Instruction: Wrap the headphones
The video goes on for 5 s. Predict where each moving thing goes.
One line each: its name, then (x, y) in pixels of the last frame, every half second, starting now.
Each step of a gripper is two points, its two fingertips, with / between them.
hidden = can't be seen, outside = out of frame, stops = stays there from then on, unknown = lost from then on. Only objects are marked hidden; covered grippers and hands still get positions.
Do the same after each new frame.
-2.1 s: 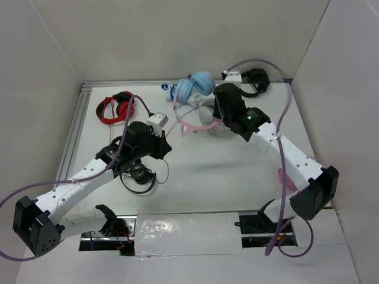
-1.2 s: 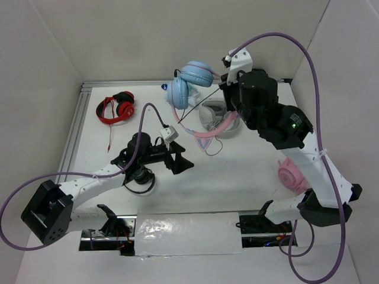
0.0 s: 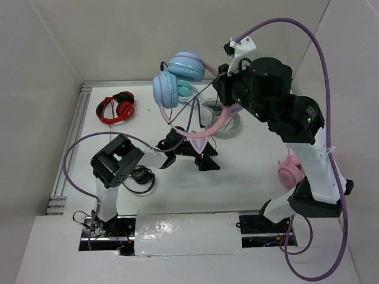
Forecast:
pink and blue cat-ear headphones: (194, 100) (202, 103) (218, 109) (216, 115) (200, 136) (191, 164) (192, 172) (187, 161) (189, 145) (195, 134) (202, 126)
robot's left gripper: (217, 154)/(220, 167) (198, 147)/(198, 147) (176, 144)/(176, 144) (170, 145)/(170, 145) (174, 132)/(174, 132) (178, 114)/(178, 114) (194, 131)/(194, 131) (192, 146)/(193, 147) (187, 152)/(191, 165) (154, 145)/(167, 147) (140, 148)/(154, 145)
robot's right gripper: (214, 82)/(216, 81) (230, 87)/(233, 86) (247, 105)/(250, 104) (238, 105)/(240, 104) (214, 120)/(216, 118) (196, 142)/(196, 140) (191, 151)/(192, 149) (194, 141)/(195, 139) (202, 121)/(204, 120) (211, 119)/(213, 118) (218, 121)/(220, 120)

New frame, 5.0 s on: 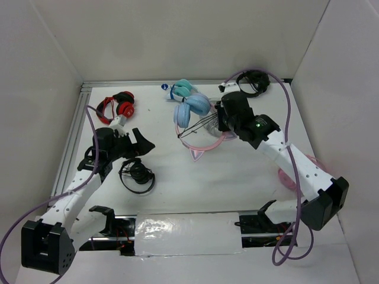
pink and blue cat-ear headphones: (203, 125) (190, 167) (178, 205) (187, 200) (201, 172) (207, 164) (198, 162) (195, 164) (193, 163) (193, 160) (196, 157)
robot's left gripper: (140, 148)/(154, 145) (125, 154)/(140, 145) (123, 159)/(137, 148) (125, 158)/(140, 148) (128, 157)/(142, 148) (139, 153)/(153, 150) (170, 160)/(173, 175) (191, 152)/(195, 167) (198, 147)/(204, 160) (198, 149)/(205, 161) (204, 143)/(211, 155)
robot's right gripper: (218, 121)/(220, 120) (200, 134)/(202, 133) (187, 193)/(188, 191) (197, 192)/(198, 191) (214, 172)/(215, 172) (217, 164)/(219, 164) (205, 154)/(207, 153) (200, 158)/(202, 158) (198, 157)/(199, 156) (200, 155)/(201, 155) (200, 154)/(201, 153)

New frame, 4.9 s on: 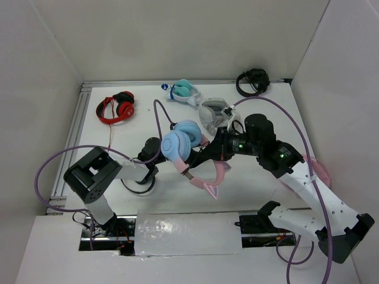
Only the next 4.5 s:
pink and blue cat-ear headphones: (195, 158) (199, 150) (220, 144) (233, 155) (235, 165) (237, 167) (234, 169) stops
robot's left gripper: (203, 144)/(210, 156) (206, 150)/(206, 150) (212, 164)/(212, 164) (221, 175)/(221, 175) (221, 178)/(221, 178) (210, 176)/(220, 181) (198, 183)/(210, 189) (190, 181)/(204, 187) (167, 163)/(184, 166) (146, 167)/(165, 165)
robot's right gripper: (200, 153)/(201, 153) (204, 147)/(205, 147) (232, 148)/(234, 148) (252, 165)/(254, 166) (253, 178)/(255, 179) (250, 181)/(254, 184) (248, 178)/(254, 183) (235, 164)/(253, 175) (245, 141)/(263, 153) (246, 135)/(266, 144)

